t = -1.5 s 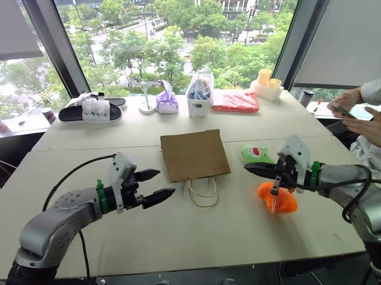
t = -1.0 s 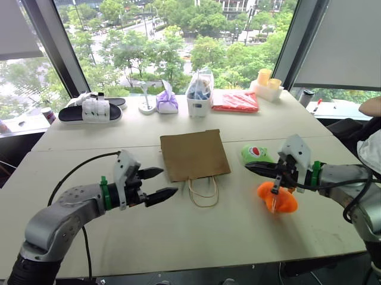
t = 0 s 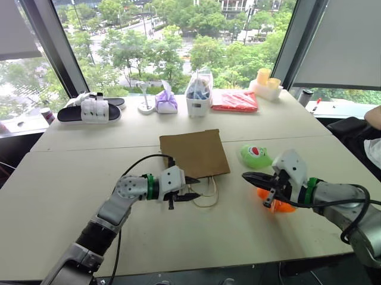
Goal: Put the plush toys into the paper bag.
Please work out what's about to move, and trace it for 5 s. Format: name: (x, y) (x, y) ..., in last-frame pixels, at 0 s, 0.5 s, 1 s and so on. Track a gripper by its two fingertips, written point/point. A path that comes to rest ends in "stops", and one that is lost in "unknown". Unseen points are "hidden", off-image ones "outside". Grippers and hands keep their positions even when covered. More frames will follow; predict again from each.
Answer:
brown paper bag: (195, 156) (197, 156) (198, 157) (190, 143) (198, 158) (201, 159) (201, 159) (201, 159) (194, 158) stops
orange plush toy: (277, 198) (276, 196) (274, 195) (273, 195) (273, 195) (273, 195) (274, 189) (223, 169) (195, 161) (192, 157) (192, 159)
left gripper: (200, 181)/(200, 195) (200, 158)/(200, 167) (199, 135)/(201, 138) (187, 77)/(189, 79) (202, 125)/(204, 127) (206, 129)/(208, 131) stops
right gripper: (242, 175)/(244, 173) (222, 173)/(224, 171) (202, 171)/(205, 169) (195, 170)/(198, 169) (217, 158)/(219, 156) (257, 201)/(276, 183) (266, 191)/(275, 184) (218, 173)/(225, 166) (188, 164)/(196, 157) (202, 150)/(221, 129) (238, 164)/(254, 150)

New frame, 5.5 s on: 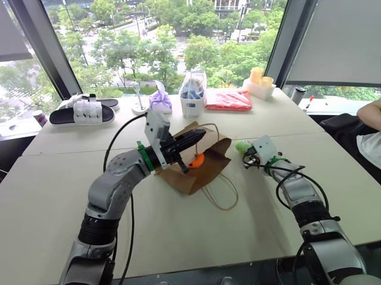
brown paper bag: (194, 159) (196, 158) (195, 158) (194, 157) (195, 157) (196, 158) (201, 156) (207, 153) (211, 154) stops
orange plush toy: (192, 159) (193, 159) (191, 159) (188, 159) hidden hidden hidden (215, 148) (218, 151) stops
green plush toy: (249, 151) (239, 151) (215, 157) (204, 160) (204, 162) (204, 165) (206, 155) (210, 142) stops
left gripper: (204, 129)/(206, 131) (204, 129)/(206, 131) (205, 129)/(207, 131) (205, 129)/(207, 131) (205, 130)/(208, 132) (206, 131)/(208, 133) (201, 123)/(204, 125) (196, 113)/(199, 115) (188, 122)/(195, 127) (169, 136)/(185, 147) (179, 151)/(196, 166)
right gripper: (244, 156)/(251, 150) (236, 154)/(243, 149) (211, 162)/(218, 155) (201, 169)/(213, 158) (213, 176)/(221, 170) (224, 184)/(229, 181) (231, 160)/(232, 158) (237, 131)/(239, 130) (235, 121)/(246, 116) (266, 92)/(285, 94) (248, 135)/(269, 134)

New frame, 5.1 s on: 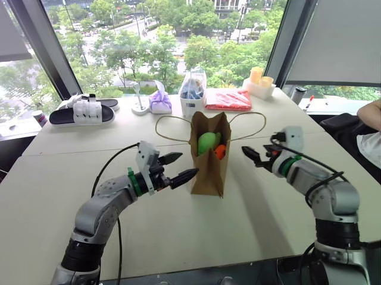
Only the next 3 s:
brown paper bag: (211, 155) (211, 155) (210, 154) (216, 151) (223, 159) (223, 173) (221, 173)
left gripper: (182, 154)/(199, 170) (199, 157)/(215, 176) (206, 156)/(222, 170) (204, 158)/(207, 159) (202, 154)/(205, 156) (189, 157)/(194, 165) (179, 157)/(187, 173)
right gripper: (242, 147)/(263, 145) (228, 151)/(233, 150) (223, 151)/(225, 150) (230, 149)/(232, 147) (265, 143)/(268, 141) (283, 143)/(286, 141) (279, 145)/(282, 142)

